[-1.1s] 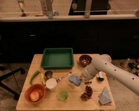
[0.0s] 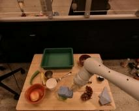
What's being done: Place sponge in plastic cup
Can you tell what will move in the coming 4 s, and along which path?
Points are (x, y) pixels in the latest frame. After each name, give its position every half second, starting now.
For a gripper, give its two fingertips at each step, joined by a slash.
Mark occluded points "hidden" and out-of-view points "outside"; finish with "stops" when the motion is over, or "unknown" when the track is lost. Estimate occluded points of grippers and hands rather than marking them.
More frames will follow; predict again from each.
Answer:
blue sponge: (65, 92) (62, 93) (62, 93) (63, 93) (63, 94) (64, 95) stops
robot's right gripper: (72, 90)/(71, 90) (68, 91)/(67, 91) (69, 91)/(68, 91) (70, 93)/(66, 91) (75, 94)/(62, 90) (76, 94)/(62, 90) (77, 92)/(64, 87) (80, 90)/(67, 84) (81, 89)/(68, 82)

